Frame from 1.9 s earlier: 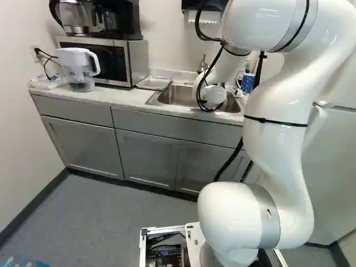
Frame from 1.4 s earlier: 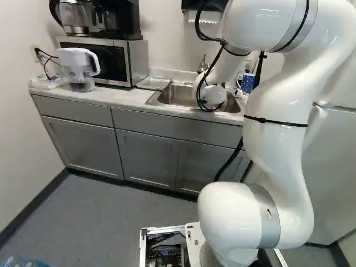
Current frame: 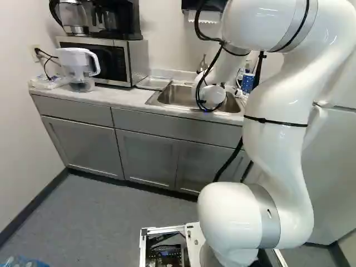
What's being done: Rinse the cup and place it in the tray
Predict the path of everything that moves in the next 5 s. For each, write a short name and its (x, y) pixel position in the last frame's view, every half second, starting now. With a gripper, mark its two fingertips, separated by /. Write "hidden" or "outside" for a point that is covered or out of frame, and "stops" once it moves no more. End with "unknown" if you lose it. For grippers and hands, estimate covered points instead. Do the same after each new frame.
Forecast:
robot gripper: (199, 85)/(210, 86) (193, 85)/(204, 86) (186, 84)/(198, 85) (181, 81)/(192, 82) (178, 77)/(189, 78) (174, 72)/(185, 73) (172, 70)/(183, 72) (173, 69)/(183, 73) (174, 67)/(181, 75) (176, 66)/(180, 76) (177, 66)/(178, 77)

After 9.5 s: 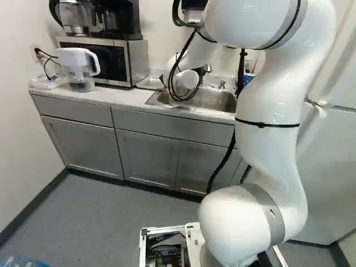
robot gripper: (176, 66)/(180, 76) (175, 67)/(181, 75) (174, 69)/(182, 73) (172, 70)/(184, 72) (172, 70)/(183, 71) (171, 71)/(182, 71) (165, 71)/(176, 71) (158, 71)/(169, 72) (153, 74)/(164, 74) stops

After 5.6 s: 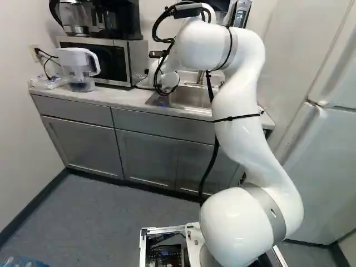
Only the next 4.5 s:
robot gripper: (149, 72)/(166, 73) (149, 68)/(166, 70) (149, 65)/(166, 66) (149, 62)/(166, 63) (153, 59)/(171, 60) (160, 55)/(178, 56) (168, 50)/(185, 51) (175, 46)/(193, 47) (181, 45)/(198, 46) (184, 45)/(201, 46)

